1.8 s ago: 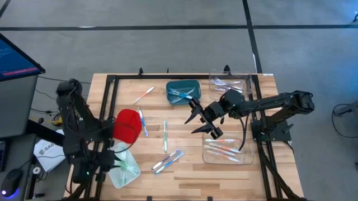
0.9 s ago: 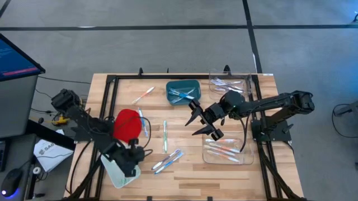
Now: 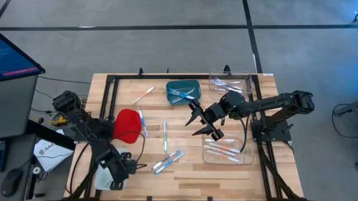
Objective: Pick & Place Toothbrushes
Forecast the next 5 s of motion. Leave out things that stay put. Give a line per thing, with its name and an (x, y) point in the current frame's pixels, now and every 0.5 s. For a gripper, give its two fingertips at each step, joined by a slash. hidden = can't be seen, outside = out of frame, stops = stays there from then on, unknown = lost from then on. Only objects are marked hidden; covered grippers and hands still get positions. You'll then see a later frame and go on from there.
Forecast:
blue toothbrush: (169, 164) (169, 164) (169, 164) (169, 164) (169, 164) (169, 164) (169, 164) (169, 164) (169, 165) (171, 167) (171, 172)
robot's left gripper: (127, 178)/(127, 178) (136, 173)/(136, 173) (149, 164)/(149, 164) (156, 166)/(156, 166) (164, 162)/(164, 162) (167, 161)/(167, 161) (164, 164)/(164, 164) (163, 159)/(162, 160) (162, 160)/(161, 164) (164, 161)/(163, 165) (162, 162)/(162, 162)
robot's right gripper: (192, 135)/(186, 126) (192, 135)/(186, 126) (192, 135)/(186, 126) (198, 145)/(190, 137) (183, 146)/(179, 137) (191, 163)/(185, 154) (190, 165)/(185, 155) stops

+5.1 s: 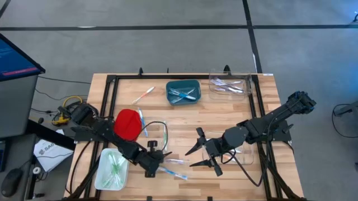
purple toothbrush: (168, 161) (168, 154) (163, 163) (160, 165) (161, 156) (163, 148) (163, 144) (163, 144) (170, 132) (182, 114) (198, 96)
robot's left gripper: (161, 160)/(161, 160) (161, 154)/(161, 154) (158, 162)/(158, 162) (159, 161)/(159, 162) (163, 155)/(163, 156) (166, 146)/(166, 147) (169, 142)/(169, 142) (168, 141)/(169, 142) (168, 141)/(168, 146) (154, 144)/(155, 150) (149, 141)/(150, 146)
robot's right gripper: (190, 167)/(186, 156) (190, 167)/(186, 156) (188, 168)/(184, 157) (185, 170)/(181, 158) (170, 158)/(168, 147) (169, 156)/(168, 145) (168, 153)/(167, 142) (167, 149)/(166, 143) (165, 142)/(165, 142) (174, 119)/(174, 119) (204, 87)/(204, 87)

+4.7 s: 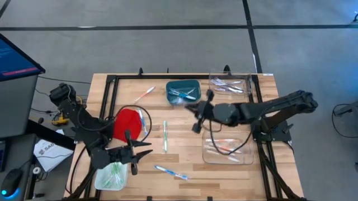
purple toothbrush: (186, 107) (206, 90) (222, 78) (227, 85) stops
robot's left gripper: (152, 144)/(153, 150) (149, 140)/(150, 145) (150, 137)/(151, 142) (154, 125)/(155, 130) (157, 125)/(159, 130) (157, 126)/(159, 131) (157, 126)/(159, 131) (157, 126)/(159, 131) (157, 126)/(159, 131) (157, 125)/(158, 129) (157, 101)/(159, 105)
robot's right gripper: (184, 107)/(184, 107) (214, 79)/(214, 79) (226, 78)/(226, 78) (232, 88)/(232, 88) (231, 92)/(231, 92) (231, 93)/(232, 91) (230, 92)/(231, 89) (226, 87)/(229, 82) (205, 89)/(207, 83) (187, 106)/(187, 99) (187, 126)/(186, 118)

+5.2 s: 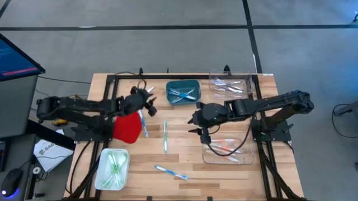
orange toothbrush: (143, 95) (143, 95) (143, 95) (143, 95) (141, 97) (144, 101) (142, 103) (143, 109) (148, 124) (155, 135) (159, 135)
red cap: (128, 126) (128, 126) (128, 126) (128, 126) (128, 126) (129, 127) (128, 131) stops
robot's left gripper: (154, 95)/(156, 98) (144, 86)/(150, 90) (149, 89)/(156, 94) (147, 91)/(154, 95) (144, 95)/(151, 98) (147, 99)/(148, 99) (148, 102)/(148, 103) (152, 101)/(152, 102) (159, 125)/(159, 126) (160, 135)/(160, 136) (163, 139)/(163, 139)
robot's right gripper: (189, 132)/(188, 124) (185, 133)/(185, 125) (183, 136)/(182, 128) (184, 140)/(183, 132) (184, 141)/(183, 133) (184, 141)/(183, 133) (185, 142)/(184, 134) (183, 140)/(182, 132) (182, 135)/(182, 127) (174, 140)/(174, 134) (169, 139)/(169, 132)

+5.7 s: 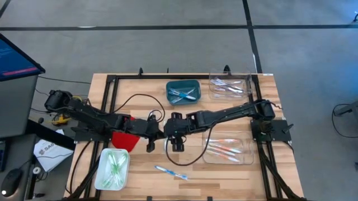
orange toothbrush: (166, 136) (166, 136) (166, 136) (166, 137) (177, 131) (203, 143) (216, 146) (222, 147) stops
robot's left gripper: (167, 136)/(167, 136) (167, 136)/(167, 136) (167, 137)/(167, 137) (165, 134)/(165, 140) (159, 140)/(156, 150) (161, 146)/(158, 156) (165, 150)/(162, 159) (165, 151)/(162, 160) (164, 154)/(160, 163) stops
robot's right gripper: (168, 140)/(168, 132) (170, 139)/(170, 133) (170, 136)/(170, 135) (170, 138)/(170, 137) (182, 133)/(182, 133) (216, 145)/(216, 144) (230, 155)/(230, 154) (233, 152)/(233, 151) (233, 150)/(233, 150) (233, 150)/(236, 145) (227, 152)/(232, 143)

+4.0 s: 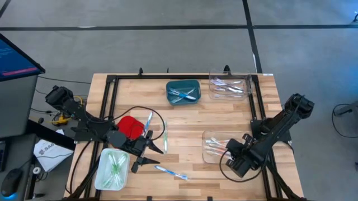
robot's left gripper: (164, 154)/(160, 163) (163, 154)/(160, 163) (163, 155)/(160, 163) (163, 156)/(159, 165) (162, 159)/(158, 167) (161, 159)/(158, 168) (162, 148)/(161, 156) (160, 151)/(157, 159) (163, 161)/(159, 168) (166, 168)/(162, 174) (165, 167)/(161, 174)
robot's right gripper: (233, 150)/(233, 150) (233, 150)/(236, 145) (227, 152)/(232, 143) (207, 146)/(211, 134) (191, 139)/(193, 126) (176, 138)/(175, 125) (175, 139)/(169, 125) (180, 140)/(173, 127) (181, 135)/(173, 121) (185, 140)/(176, 127) (185, 142)/(176, 129)

